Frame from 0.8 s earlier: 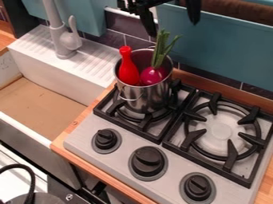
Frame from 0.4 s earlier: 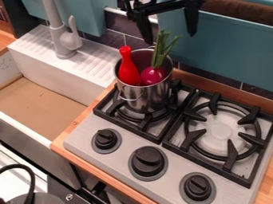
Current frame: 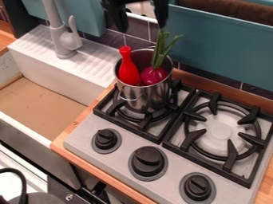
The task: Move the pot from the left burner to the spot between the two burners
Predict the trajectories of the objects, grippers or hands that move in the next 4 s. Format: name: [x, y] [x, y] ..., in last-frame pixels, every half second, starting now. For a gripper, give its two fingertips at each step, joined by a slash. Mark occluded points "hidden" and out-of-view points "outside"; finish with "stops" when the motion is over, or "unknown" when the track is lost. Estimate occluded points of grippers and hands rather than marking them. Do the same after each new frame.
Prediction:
silver metal pot: [144, 81] [144, 81] [144, 81] [144, 81] [144, 81] [150, 80] [158, 81] [174, 98] [178, 113]
red bottle: [129, 72] [129, 72] [129, 72] [129, 72] [129, 72] [137, 71] [145, 69] [162, 84] [164, 103]
purple toy beet with green stalks: [158, 64] [158, 64] [158, 64] [159, 64] [160, 63] [163, 65] [168, 63] [188, 74] [194, 90]
black robot gripper: [124, 33]/[162, 29] [108, 38]/[141, 39] [102, 47]/[131, 51] [109, 62]/[138, 65] [117, 77]/[144, 80] [122, 79]/[137, 80] [128, 81]/[136, 80] [139, 96]/[148, 95] [142, 112]/[151, 110]

